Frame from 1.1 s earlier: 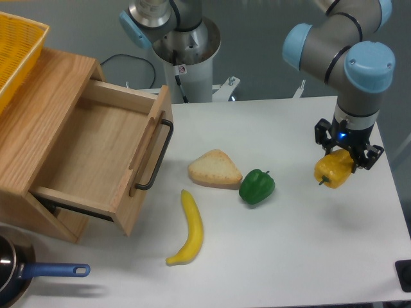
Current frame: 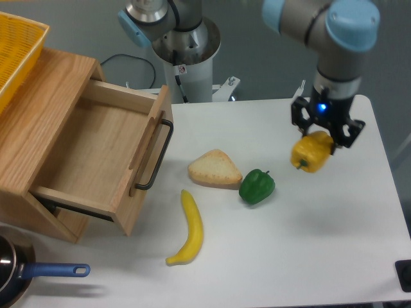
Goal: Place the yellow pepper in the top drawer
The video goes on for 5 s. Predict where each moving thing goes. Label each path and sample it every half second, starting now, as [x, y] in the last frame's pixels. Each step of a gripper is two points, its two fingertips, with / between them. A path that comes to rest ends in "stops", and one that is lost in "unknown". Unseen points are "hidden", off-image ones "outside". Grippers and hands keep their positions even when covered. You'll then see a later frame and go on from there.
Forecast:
yellow bell pepper: [311, 151] [256, 137] [183, 128] [129, 126] [113, 129] [104, 133] [105, 139] [102, 141] [101, 143] [101, 146] [100, 148]
gripper: [322, 150]/[315, 147] [270, 132]/[263, 130] [194, 126]/[186, 123] [140, 124]/[133, 120] [121, 128]/[115, 124] [117, 132]/[111, 128] [118, 137]/[112, 133] [114, 138]/[108, 134] [114, 140]/[108, 136] [114, 141]/[108, 138] [112, 144]/[106, 140]

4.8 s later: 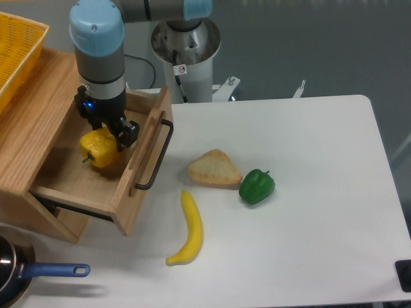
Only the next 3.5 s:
gripper: [113, 144]/[107, 140] [115, 146]/[104, 139] [120, 149]/[97, 133] [120, 150]/[95, 132] [115, 145]/[87, 126] [152, 140]/[115, 122] [228, 143]/[185, 133] [294, 146]/[255, 135]

